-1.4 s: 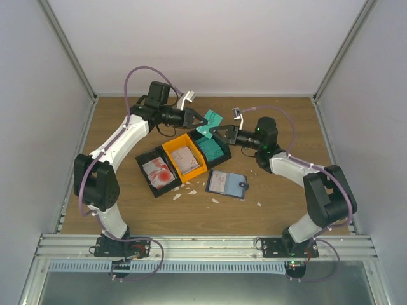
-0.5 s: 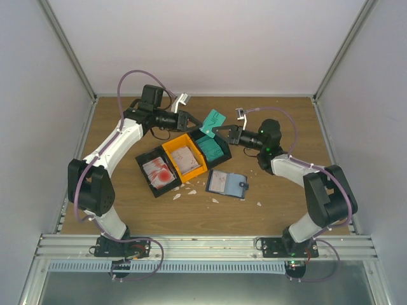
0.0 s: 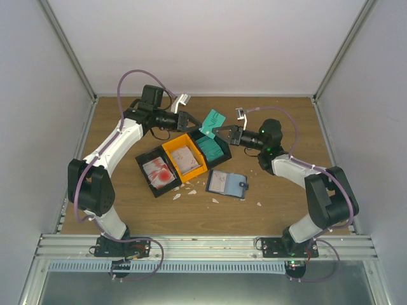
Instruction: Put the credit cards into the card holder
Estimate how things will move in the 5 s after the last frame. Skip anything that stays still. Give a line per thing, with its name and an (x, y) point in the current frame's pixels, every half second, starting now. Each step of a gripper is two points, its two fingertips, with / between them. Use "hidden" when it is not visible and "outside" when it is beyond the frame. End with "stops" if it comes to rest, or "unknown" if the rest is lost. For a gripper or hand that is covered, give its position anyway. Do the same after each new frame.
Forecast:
teal VIP card: (212, 123) (214, 126) (215, 128) (218, 133) (226, 144) (231, 154) (232, 156) (235, 164) (229, 169) (225, 168) (221, 165)
teal VIP card: (212, 123) (206, 120) (200, 116) (200, 120) (212, 139) (213, 146) (213, 150) stops
robot's left gripper: (199, 126)/(201, 126) (202, 129)/(204, 129) (202, 128)/(202, 128) (191, 121)/(192, 121) (209, 147)/(209, 148) (209, 146)/(210, 147) (210, 150)/(216, 154) (204, 145)/(217, 151) (210, 163)/(223, 163) (220, 169)/(224, 169) (221, 167)/(221, 167)
robot's right gripper: (213, 130)/(213, 130) (212, 133)/(212, 133) (213, 134)/(213, 134) (217, 138)/(217, 138) (228, 155)/(228, 155) (231, 160)/(231, 160) (232, 160)/(232, 160) (237, 171)/(237, 171) (228, 176)/(228, 176) stops

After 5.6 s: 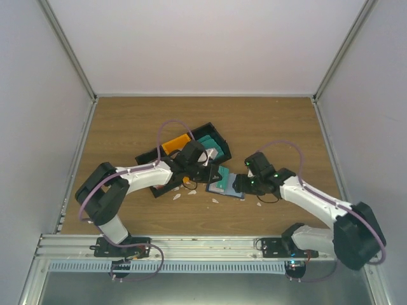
teal VIP card: (222, 177) (223, 178) (226, 179) (230, 181) (233, 183) (236, 185) (237, 187) stops
robot's left gripper: (221, 178)/(221, 178) (222, 179)/(223, 179) (224, 179)/(225, 179) (227, 181)/(228, 181) (229, 186)/(233, 185) (234, 188)/(240, 188) (228, 189)/(241, 192) (225, 189)/(239, 192) (223, 183)/(236, 187) (224, 183)/(235, 186) (230, 188)/(239, 190)
robot's right gripper: (233, 185)/(247, 187) (236, 190)/(247, 191) (236, 190)/(246, 191) (236, 190)/(246, 191) (237, 187)/(250, 189) (242, 189)/(255, 191) (243, 193)/(255, 195) (241, 193)/(252, 195) stops

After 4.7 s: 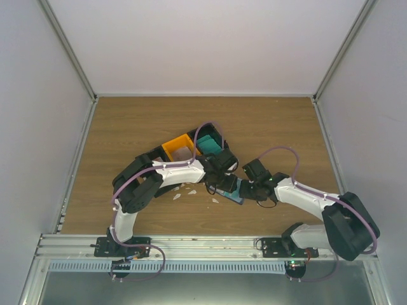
teal VIP card: (233, 187) (234, 188) (235, 187) (233, 187) (232, 187) (235, 189) (238, 190) (238, 191) (238, 191) (240, 191) (242, 191)
robot's right gripper: (240, 191)/(249, 193) (240, 192)/(251, 194) (239, 194)/(249, 196) (235, 192)/(246, 193) (237, 191)/(246, 193) (236, 192)/(246, 193) (245, 193)/(257, 195) (246, 192)/(260, 195) (245, 195)/(258, 197) (257, 196)/(258, 196) (259, 190)/(259, 190)

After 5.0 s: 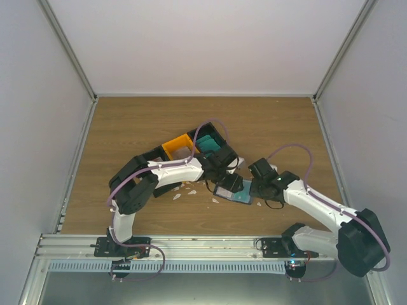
teal VIP card: (242, 191) (243, 184) (233, 180) hidden hidden hidden hidden hidden hidden hidden hidden
blue card holder: (235, 189) (236, 185) (227, 184) (224, 185) stops
robot's left gripper: (232, 184)/(242, 189) (216, 181)/(224, 183) (212, 188)/(215, 188) (212, 188)/(214, 188) (205, 176)/(208, 176) (199, 162)/(206, 163) (207, 165)/(215, 166) (214, 176)/(220, 177) (214, 185)/(217, 186) stops
robot's right gripper: (259, 190)/(259, 190) (256, 176)/(256, 176) (234, 170)/(234, 170) (224, 179)/(225, 179) (214, 181)/(224, 183) (210, 176)/(221, 176) (222, 174)/(229, 175) (218, 187)/(222, 187) (219, 186)/(223, 187) (225, 185)/(235, 186) (224, 189)/(229, 190)

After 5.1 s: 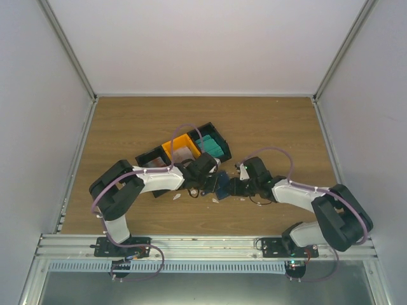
blue card holder: (221, 185) (226, 170) (230, 181) (234, 190) (231, 189) stops
robot's left gripper: (214, 185)/(216, 186) (207, 172)/(215, 174) (191, 152)/(202, 153) (176, 144)/(189, 144) (185, 152)/(199, 153) (206, 188)/(220, 189) (213, 192)/(223, 193) (213, 193)/(223, 194) (215, 190)/(227, 192) (219, 187)/(229, 190) (219, 188)/(228, 190)
robot's right gripper: (224, 188)/(229, 189) (230, 173)/(233, 173) (252, 181)/(256, 180) (220, 196)/(229, 192) (206, 188)/(221, 184) (244, 183)/(255, 186) (243, 185)/(249, 186) (244, 187)/(246, 187) (242, 185)/(242, 185) (237, 185)/(237, 185) (234, 185)/(234, 185)

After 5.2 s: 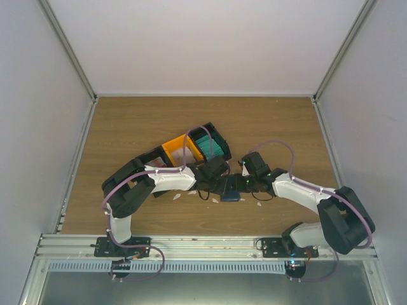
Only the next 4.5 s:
robot's left gripper: (219, 188)/(228, 190) (219, 188)/(227, 190) (219, 189)/(227, 191) (219, 189)/(227, 191) (217, 190)/(224, 191) (212, 187)/(219, 187) stops

